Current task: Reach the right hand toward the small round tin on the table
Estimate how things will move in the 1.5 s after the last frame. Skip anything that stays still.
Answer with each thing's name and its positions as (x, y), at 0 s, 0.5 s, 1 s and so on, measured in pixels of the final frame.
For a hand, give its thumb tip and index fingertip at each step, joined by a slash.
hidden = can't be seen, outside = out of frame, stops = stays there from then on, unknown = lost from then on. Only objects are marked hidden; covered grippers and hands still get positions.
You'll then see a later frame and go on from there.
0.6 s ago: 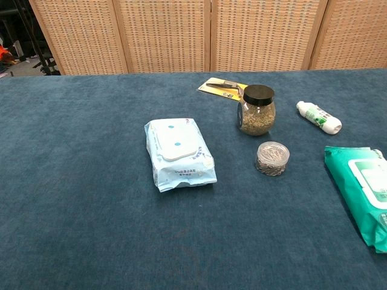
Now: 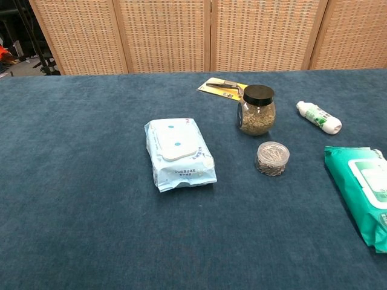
five-fingered robot hand: outside (377, 85)/(354, 75) (328, 115)/(275, 110) (286, 134)/(246, 130)

